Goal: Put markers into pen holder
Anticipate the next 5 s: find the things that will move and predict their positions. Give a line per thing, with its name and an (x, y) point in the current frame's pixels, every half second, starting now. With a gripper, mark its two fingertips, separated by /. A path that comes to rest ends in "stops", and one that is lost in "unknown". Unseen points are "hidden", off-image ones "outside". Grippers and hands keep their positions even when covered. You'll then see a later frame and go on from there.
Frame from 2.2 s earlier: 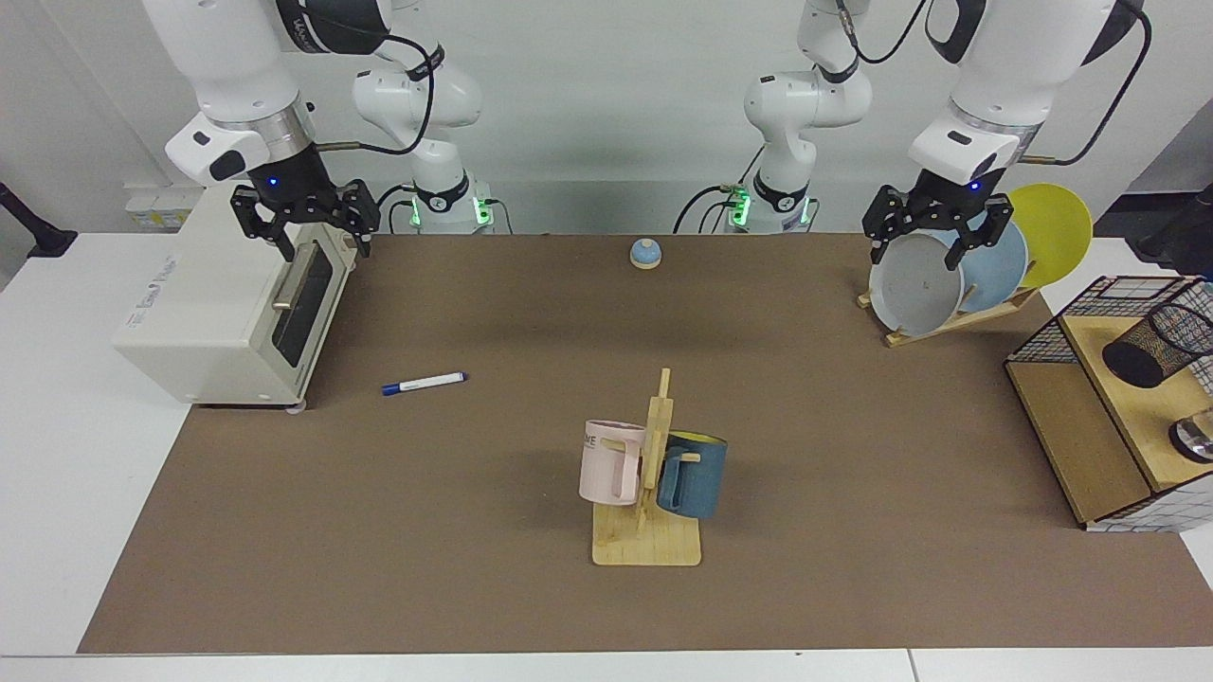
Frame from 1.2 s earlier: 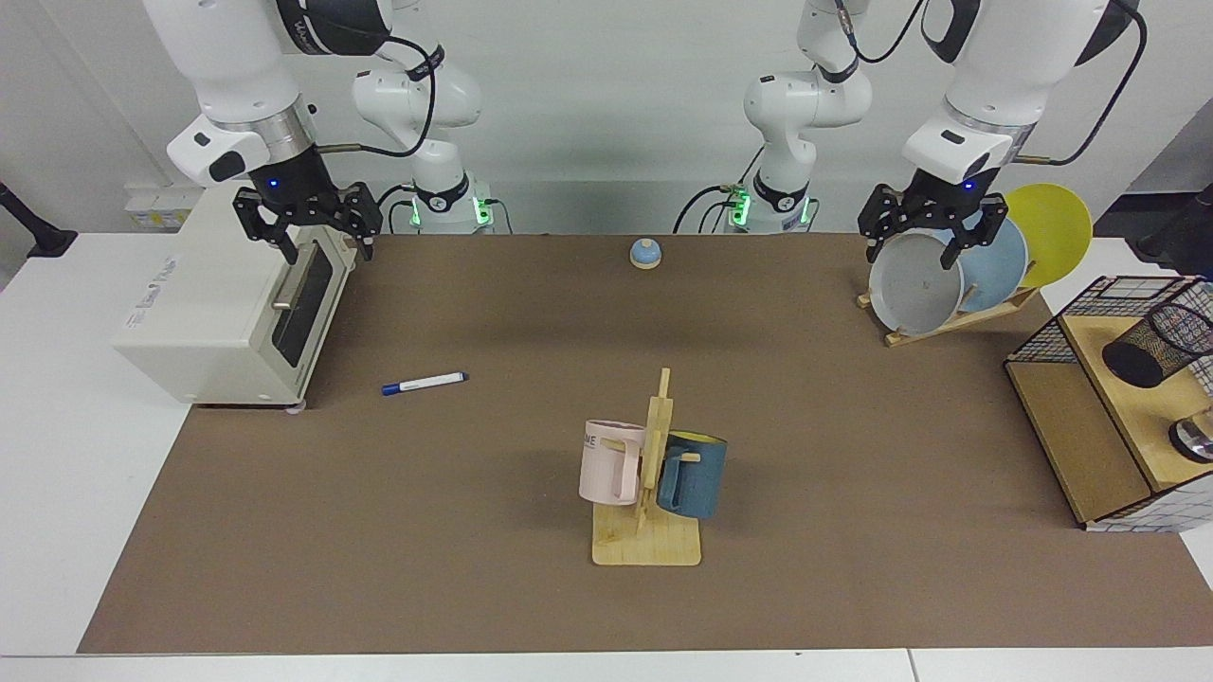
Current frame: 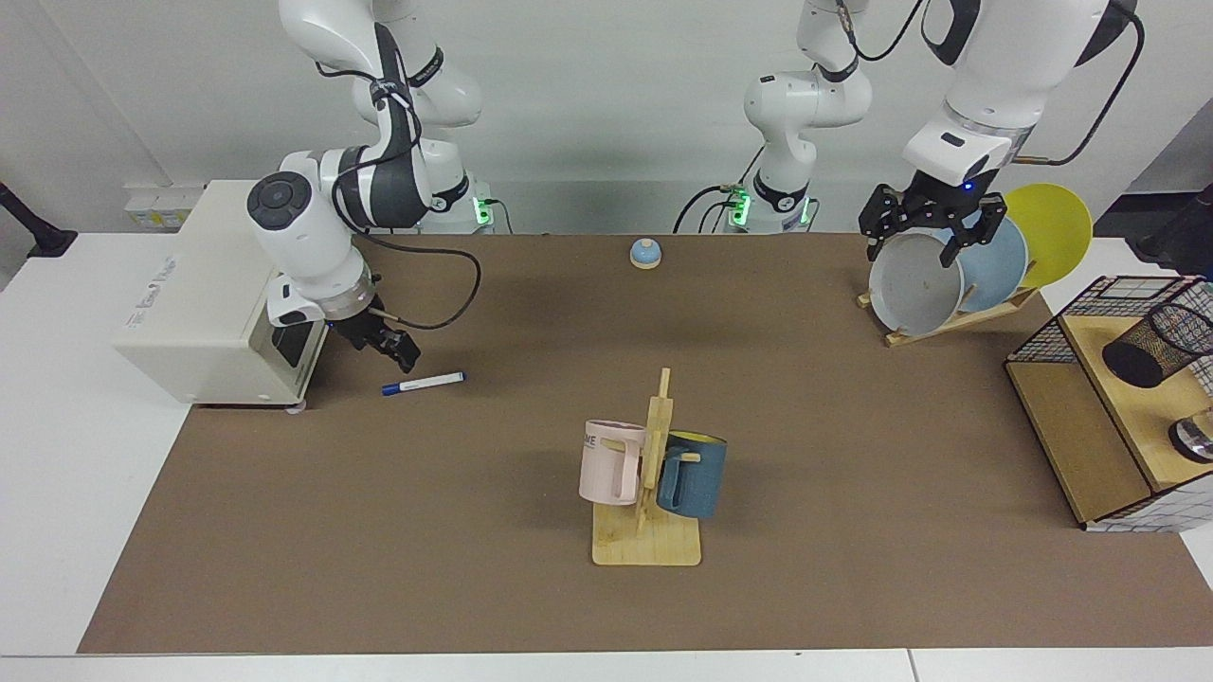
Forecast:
white marker with blue cap: (425, 383) (425, 383) (425, 383) (424, 383) (421, 386) (428, 384) (465, 365) (510, 322) (580, 289) (635, 274) (670, 254)
robot's left gripper: (873, 258)/(942, 263) (872, 257)/(940, 262) (876, 255)/(944, 260) (875, 256)/(942, 260) (875, 255)/(942, 260) (875, 255)/(942, 260) (861, 255)/(927, 262) (827, 245)/(892, 270) (811, 234)/(852, 277) (750, 212)/(768, 259) (703, 206)/(717, 252)
robot's right gripper: (365, 347)/(409, 368) (382, 366)/(414, 397) (381, 372)/(399, 409) (390, 371)/(402, 408) (396, 391)/(398, 403) (401, 392)/(402, 400) (437, 377)/(439, 384) (480, 337)/(482, 345) (544, 299)/(545, 307) (606, 283)/(606, 292) (641, 263)/(642, 272)

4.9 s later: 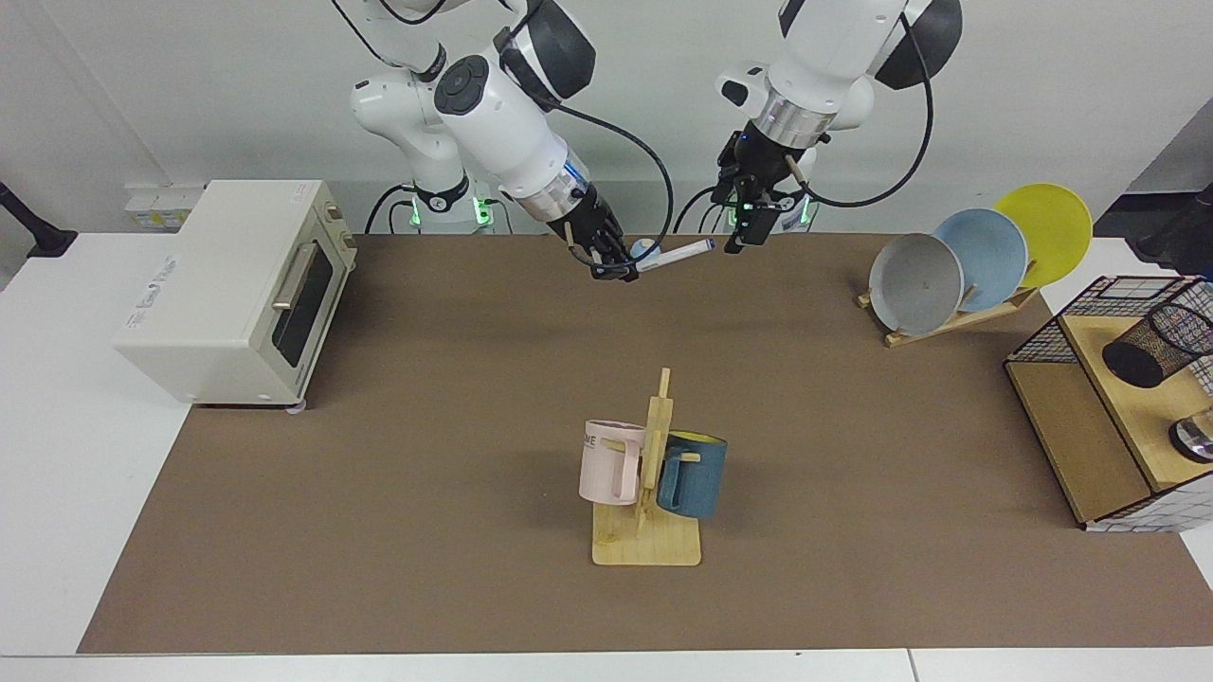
white marker with blue cap: (665, 258) (673, 251) (673, 249) (676, 250) (691, 257) (712, 266) (765, 278) (878, 292) (997, 290) (1127, 286) (1205, 294)
robot's left gripper: (715, 205)/(728, 251) (696, 215)/(709, 261) (697, 239)/(702, 254) (700, 244)/(703, 253) (715, 250)/(718, 258) (737, 257)/(740, 265) (792, 265)/(797, 273) (908, 270)/(916, 278) (1030, 266)/(1037, 273) (1176, 262)/(1183, 270) outside
robot's right gripper: (633, 269)/(634, 277) (643, 262)/(644, 271) (648, 259)/(649, 267) (646, 256)/(650, 271) (607, 246)/(625, 288) (465, 271)/(509, 297) (346, 290)/(404, 295) (308, 266)/(373, 269) (301, 253)/(368, 256) stops

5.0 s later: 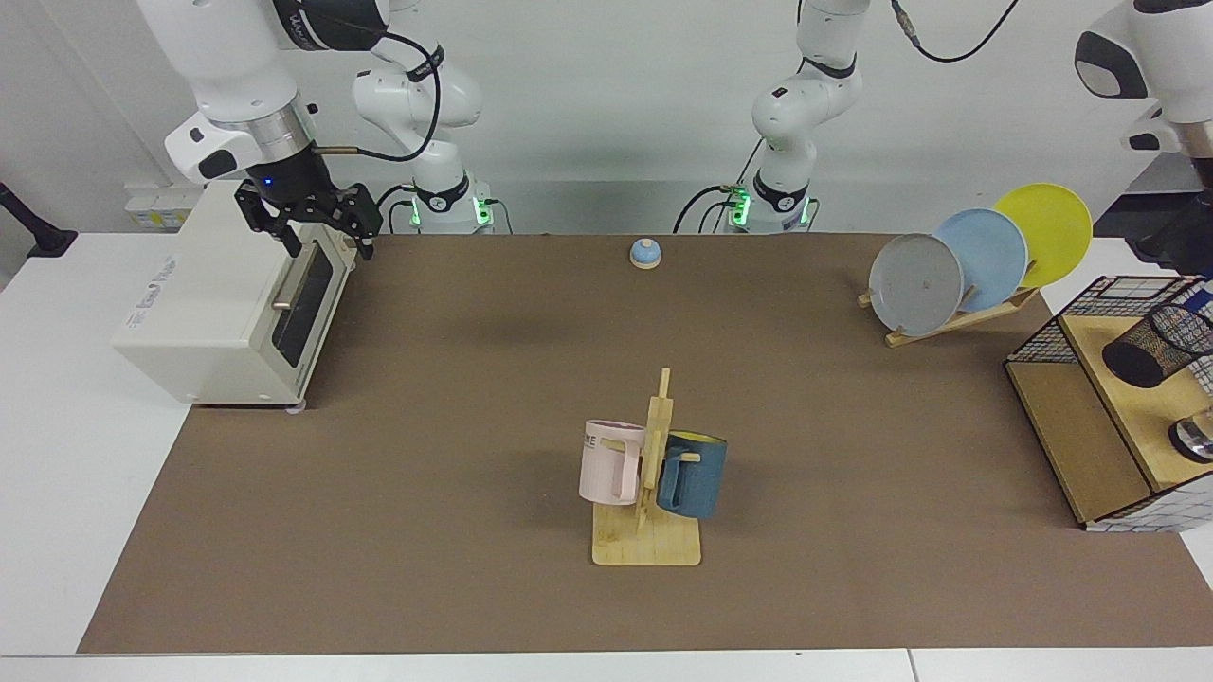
white marker with blue cap: (1205, 294) hidden (1204, 297) (1193, 288) (1175, 288) (1170, 298) (1175, 324) stops
robot's left gripper: outside outside outside outside outside outside outside (1087, 266)/(1156, 299) (972, 273)/(1049, 294) (905, 273)/(976, 283) (893, 264)/(962, 269)
robot's right gripper: (301, 253)/(368, 256) (301, 253)/(368, 256) (298, 261)/(363, 265) (301, 267)/(365, 271) (300, 269)/(364, 274) (300, 269)/(364, 274) (297, 278)/(359, 283) stops

